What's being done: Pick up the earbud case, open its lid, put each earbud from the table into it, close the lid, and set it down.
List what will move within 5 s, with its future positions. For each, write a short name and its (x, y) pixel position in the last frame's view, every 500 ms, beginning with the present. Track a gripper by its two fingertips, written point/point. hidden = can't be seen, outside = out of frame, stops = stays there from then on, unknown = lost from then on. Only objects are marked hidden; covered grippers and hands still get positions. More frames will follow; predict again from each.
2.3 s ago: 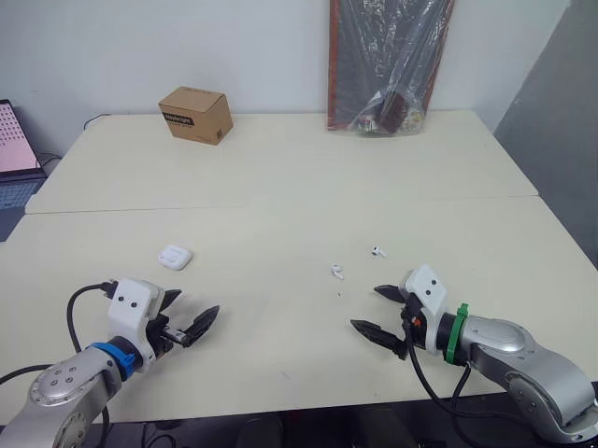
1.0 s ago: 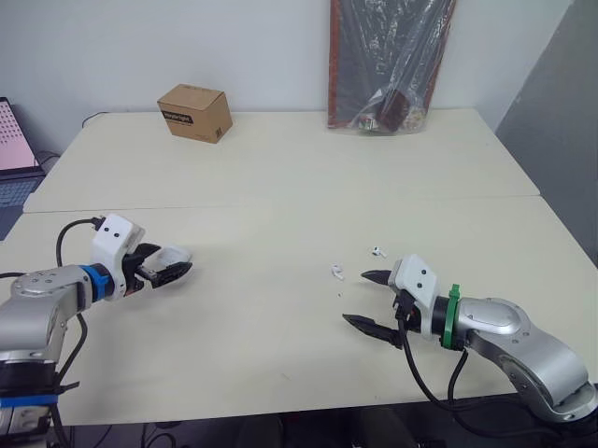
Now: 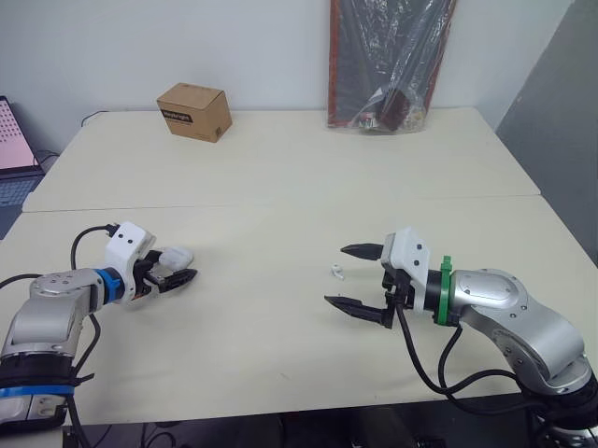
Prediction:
white earbud case: (175, 257) (182, 256) (188, 257) (191, 260) (224, 256) (264, 251) (305, 246) (315, 245) (314, 249) (326, 248) (325, 262)
left gripper: (163, 253)/(197, 271) (172, 247)/(206, 266) (178, 250)/(204, 264) (182, 252)/(207, 268) (218, 245)/(237, 268) (262, 236)/(274, 268) (306, 226)/(310, 267) (318, 224)/(322, 267) (316, 228)/(323, 270) (284, 224)/(294, 262) (294, 236)/(298, 272)
right gripper: (340, 249)/(324, 297) (338, 250)/(322, 298) (339, 251)/(323, 298) (341, 252)/(325, 299) (331, 251)/(318, 286) (319, 249)/(309, 271) (307, 247)/(300, 255) (307, 247)/(300, 253) (309, 250)/(302, 256) (323, 250)/(316, 257) (328, 257)/(320, 275)

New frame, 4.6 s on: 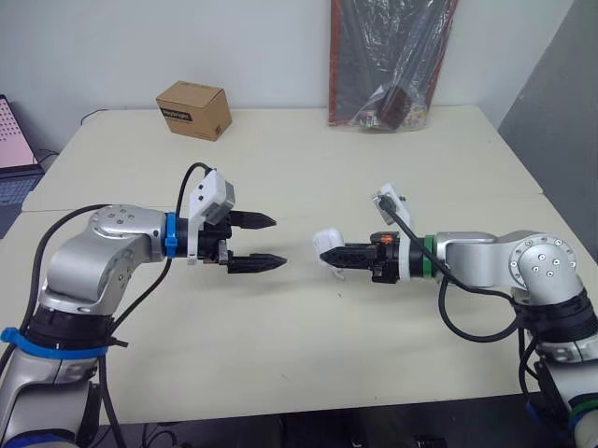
white earbud case: (329, 247) (324, 266) (314, 267) (311, 267) (310, 268) (306, 267) (306, 267) (306, 267) (307, 269) (307, 270) (305, 256)
left gripper: (277, 223)/(287, 260) (298, 239)/(301, 275) (304, 252)/(303, 279) (302, 259)/(304, 275) (301, 259)/(303, 276) (306, 253)/(306, 282) (304, 255)/(306, 280) (302, 257)/(306, 278) (302, 260)/(306, 281) (301, 261)/(306, 281) (301, 252)/(306, 268)
right gripper: (326, 250)/(320, 257) (329, 259)/(320, 279) (319, 259)/(311, 279) (316, 259)/(308, 280) (315, 259)/(307, 281) (311, 257)/(305, 278) (311, 257)/(305, 279) (311, 258)/(305, 279) (311, 259)/(305, 281) (311, 258)/(308, 283) (318, 239)/(309, 262)

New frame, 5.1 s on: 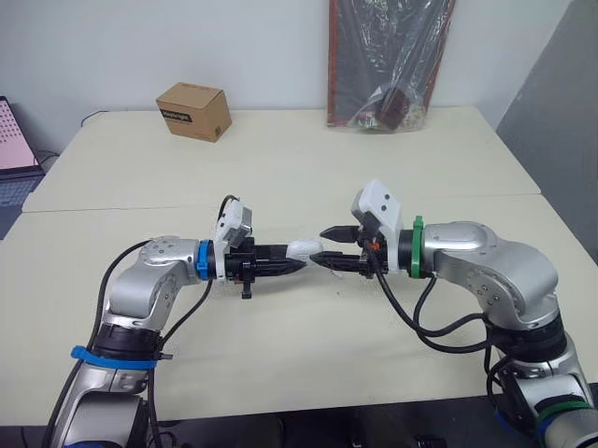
white earbud case: (305, 252) (305, 253) (297, 252) (288, 235) (285, 228) (284, 233) (284, 236) (285, 237) stops
white earbud: (337, 272) hidden (337, 272) (337, 272) hidden (337, 271) (356, 277) (374, 293) (384, 312) (390, 324) (390, 324)
left gripper: (301, 250)/(306, 264) (301, 251)/(306, 265) (294, 254)/(300, 267) (285, 238)/(293, 250) (282, 232)/(290, 244) (282, 236)/(290, 248) (282, 240)/(290, 251) (283, 241)/(290, 253) stops
right gripper: (320, 234)/(309, 257) (316, 237)/(305, 259) (325, 223)/(313, 242) (340, 236)/(328, 252) (340, 260)/(329, 273) (338, 263)/(330, 273) (355, 270)/(349, 280) (369, 283)/(368, 297) (374, 298)/(378, 318) (380, 300)/(388, 334) (385, 303)/(390, 335)

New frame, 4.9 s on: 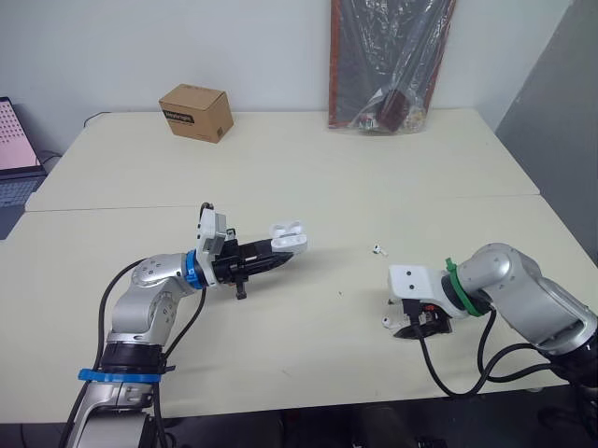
white earbud case: (289, 238) (291, 239) (291, 240) (291, 241) (291, 242) (290, 237) (290, 237) (289, 237) (293, 229) (297, 220) (299, 204)
white earbud: (390, 324) hidden hidden hidden hidden (353, 282) (345, 268) (340, 257) (315, 231) (291, 204) (291, 196)
left gripper: (287, 242)/(294, 254) (288, 243)/(295, 254) (288, 244)/(296, 255) (288, 245)/(296, 256) (288, 245)/(296, 257) (287, 241)/(295, 252) (287, 241)/(295, 252) (286, 241)/(294, 252) (291, 231)/(300, 243) (296, 221)/(306, 233) (296, 208)/(306, 221)
right gripper: (388, 302)/(392, 336) (375, 306)/(378, 331) (377, 309)/(380, 329) (378, 312)/(382, 327) (380, 315)/(384, 325) (352, 276)/(347, 287) (344, 262)/(338, 272) (339, 251)/(333, 261) (315, 226)/(308, 235) (291, 201)/(283, 209) (291, 193)/(284, 200)

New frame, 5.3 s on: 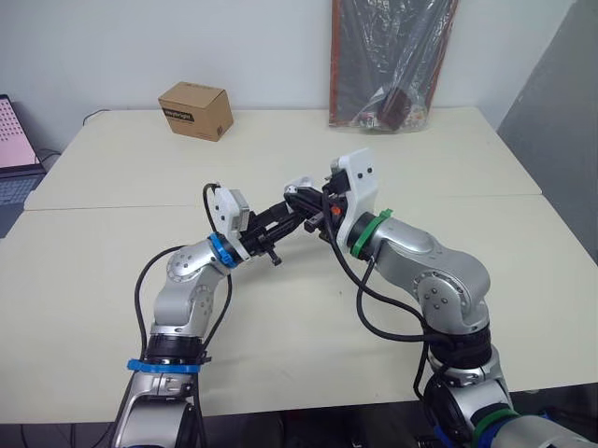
white earbud case: (301, 194) (301, 185) (300, 184) (300, 183) (296, 193) (287, 214) (286, 227) (290, 232) stops
white earbud: (291, 190) (295, 187) (295, 191) (297, 190) (291, 197) (279, 216) (277, 228) (281, 234) stops
left gripper: (295, 200)/(306, 214) (293, 193)/(307, 206) (292, 192)/(306, 204) (292, 192)/(306, 205) (290, 199)/(303, 211) (283, 218)/(294, 230) (281, 231)/(292, 244) (285, 236)/(296, 249) stops
right gripper: (292, 188)/(284, 195) (298, 185)/(286, 192) (302, 189)/(281, 200) (304, 179)/(280, 192) (322, 183)/(300, 202) (366, 212)/(348, 230) (387, 238)/(371, 254) (383, 243)/(367, 258) (382, 243)/(366, 258) (380, 244)/(368, 256) (378, 246)/(369, 255)

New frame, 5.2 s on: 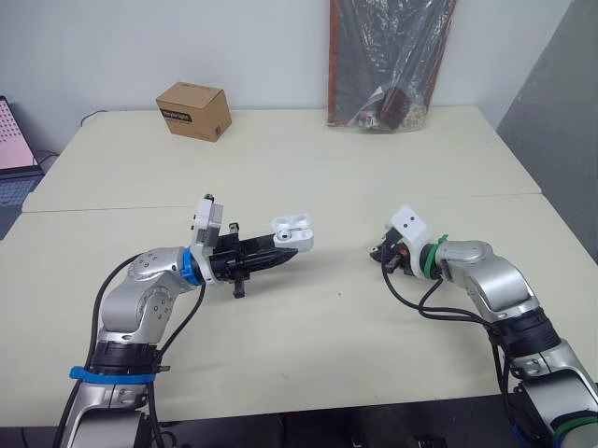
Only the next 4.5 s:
white earbud: (377, 250) (377, 273) (377, 297) (378, 317) (383, 324) (388, 330) (390, 334) (391, 336) hidden hidden
right gripper: (377, 246)/(370, 254) (375, 269)/(370, 278) (372, 292)/(371, 302) (371, 311)/(372, 323) (374, 316)/(378, 331) (376, 319)/(382, 338) (375, 313)/(383, 346) (377, 309)/(384, 351) (378, 314)/(385, 349) (381, 321)/(386, 345)

